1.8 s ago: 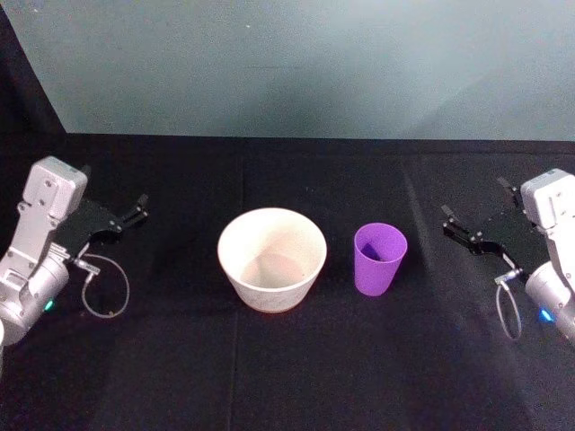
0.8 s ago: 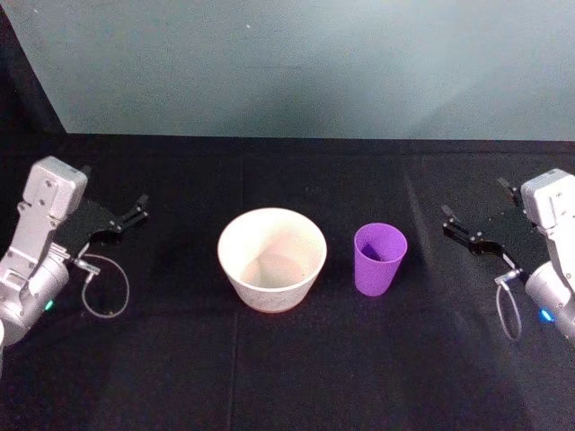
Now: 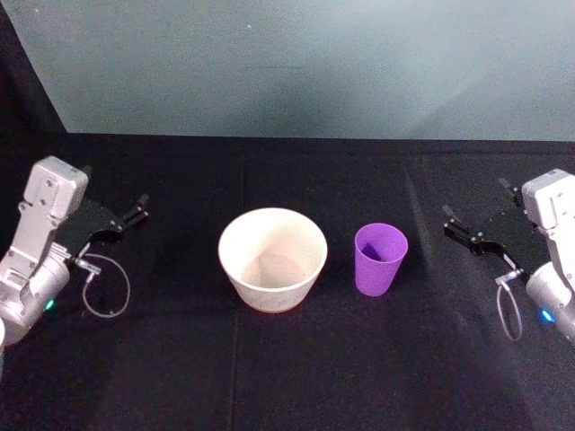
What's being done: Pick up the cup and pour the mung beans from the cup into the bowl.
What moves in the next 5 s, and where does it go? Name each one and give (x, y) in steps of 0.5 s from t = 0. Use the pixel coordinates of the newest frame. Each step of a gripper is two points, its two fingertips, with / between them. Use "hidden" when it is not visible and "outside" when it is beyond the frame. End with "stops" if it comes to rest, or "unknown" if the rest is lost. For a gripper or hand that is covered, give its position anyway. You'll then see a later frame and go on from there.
purple cup: (380, 258) (380, 258) (380, 258) (380, 258) (380, 258) (380, 257) (377, 254) (373, 241) (372, 214) (371, 198) (371, 198)
robot's right gripper: (446, 209)/(499, 182) (446, 209)/(499, 182) (433, 241)/(483, 212) (412, 280)/(458, 248) (368, 276)/(412, 245) (350, 266)/(394, 237) (349, 256)/(390, 231) (346, 240)/(379, 219) (344, 199)/(379, 176) stops

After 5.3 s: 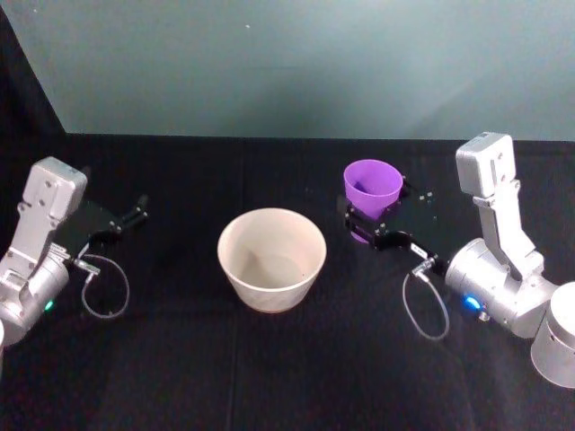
purple cup: (371, 198) (371, 198) (371, 198) (373, 198) (374, 198) (375, 198) (375, 198) (375, 198) (370, 197) (356, 196) (339, 195)
robot's right gripper: (343, 199)/(377, 176) (343, 199)/(377, 176) (343, 199)/(377, 176) (343, 199)/(377, 176) (343, 199)/(377, 176) (343, 199)/(377, 176) (343, 199)/(377, 176) (343, 199)/(377, 176) (343, 199)/(377, 176) (330, 203)/(364, 172) (316, 209)/(344, 171)

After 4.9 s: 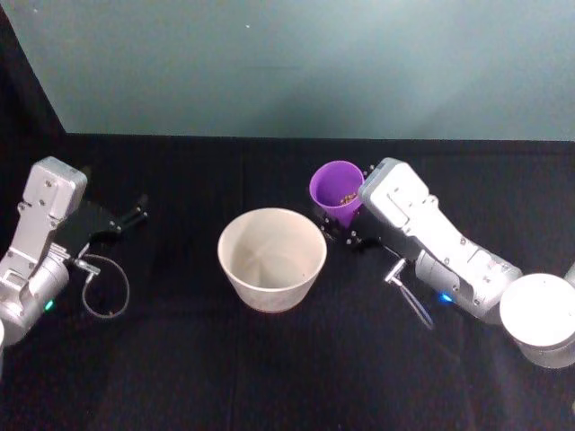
purple cup: (341, 195) (328, 195) (320, 196) (313, 199) (309, 205) (307, 210) (305, 215) stops
green mung beans: (349, 202) hidden hidden hidden hidden hidden hidden (290, 232) stops
robot's right gripper: (319, 208)/(348, 171) (308, 210)/(331, 169) (303, 213)/(318, 170) (297, 215)/(308, 173) (295, 222)/(300, 180) (293, 224)/(293, 184) (291, 229)/(288, 191) (292, 229)/(286, 192) stops

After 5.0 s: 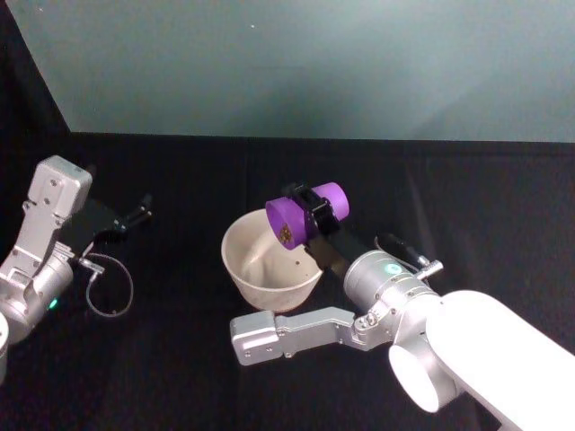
green mung beans: (287, 233) (286, 236) (285, 242) (282, 248) (279, 255) (275, 261) (273, 264) stops
robot's right gripper: (292, 228)/(282, 192) (293, 226)/(282, 192) (297, 226)/(286, 191) (298, 225)/(286, 191) (296, 226)/(284, 192) (296, 225)/(283, 192) (298, 225)/(285, 191) (302, 223)/(288, 190) stops

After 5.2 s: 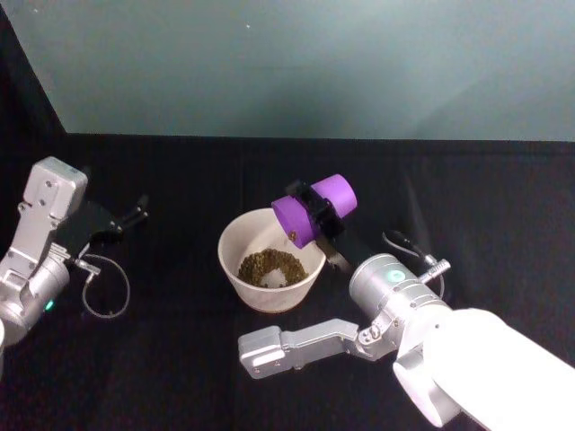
purple cup: (313, 211) (312, 211) (311, 210) (308, 213) (302, 214) (299, 214) (307, 209) (325, 197) (341, 189) (351, 191) (367, 194)
robot's right gripper: (305, 222)/(290, 191) (304, 221)/(287, 191) (303, 221)/(284, 192) (300, 222)/(279, 194) (298, 221)/(271, 200) (297, 221)/(267, 203) (299, 218)/(273, 195) (310, 205)/(307, 168) (324, 199)/(341, 158) (328, 203)/(359, 167) (341, 199)/(378, 174)

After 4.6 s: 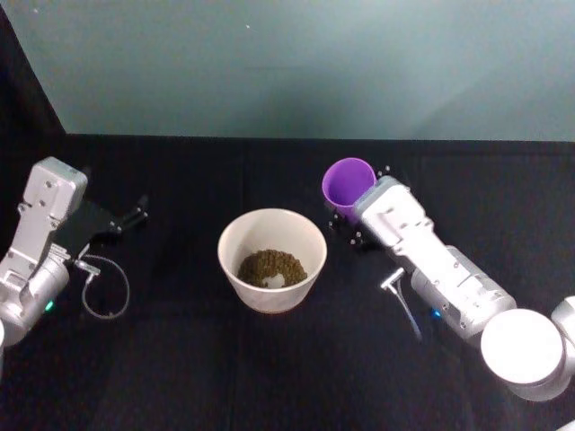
purple cup: (353, 192) (371, 195) (376, 205) (373, 220) (372, 227) (372, 233) (373, 240) stops
robot's right gripper: (330, 202)/(364, 168) (345, 199)/(382, 176) (348, 205)/(385, 185) (346, 219)/(380, 200) (348, 228)/(381, 208) (345, 232)/(378, 212) (340, 238)/(386, 211) (340, 234)/(386, 207) (345, 204)/(394, 176) (396, 173)/(450, 153) (424, 199)/(477, 183)

